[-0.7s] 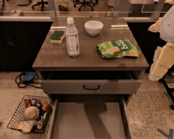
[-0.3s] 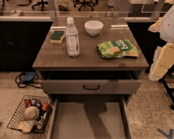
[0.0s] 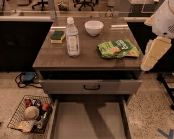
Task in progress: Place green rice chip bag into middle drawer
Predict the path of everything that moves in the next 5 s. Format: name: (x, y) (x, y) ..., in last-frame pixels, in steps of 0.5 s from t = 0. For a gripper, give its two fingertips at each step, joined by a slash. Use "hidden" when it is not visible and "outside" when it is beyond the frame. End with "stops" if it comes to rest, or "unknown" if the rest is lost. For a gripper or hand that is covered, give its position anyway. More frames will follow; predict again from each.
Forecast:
green rice chip bag: (118, 49) (118, 49) (118, 49) (118, 49) (118, 49) (118, 49) (118, 48) (118, 48) (118, 48) (116, 46) (117, 46)
robot gripper: (144, 69)/(145, 23) (130, 56)/(134, 15) (120, 52)/(124, 15) (114, 51)/(116, 20) (111, 55)/(111, 29) (109, 57)/(109, 38) (108, 56)/(108, 43) (108, 55)/(108, 45) (108, 55)/(108, 45) (107, 52)/(108, 43) (110, 52)/(110, 43)

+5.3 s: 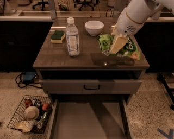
green rice chip bag: (119, 46) (120, 59) (121, 72) (121, 74) (117, 88) (112, 105) (107, 114) (103, 119) (99, 122) (95, 126) (93, 127)
robot gripper: (112, 53)/(113, 44) (113, 66)/(113, 56) (114, 79)/(114, 68) (114, 81)/(114, 70) (110, 95)/(110, 85) (104, 114)/(105, 104) (100, 123)/(101, 113) (96, 126)/(97, 118) (92, 129)/(94, 121) (89, 131)/(91, 123) (87, 131)/(89, 124)

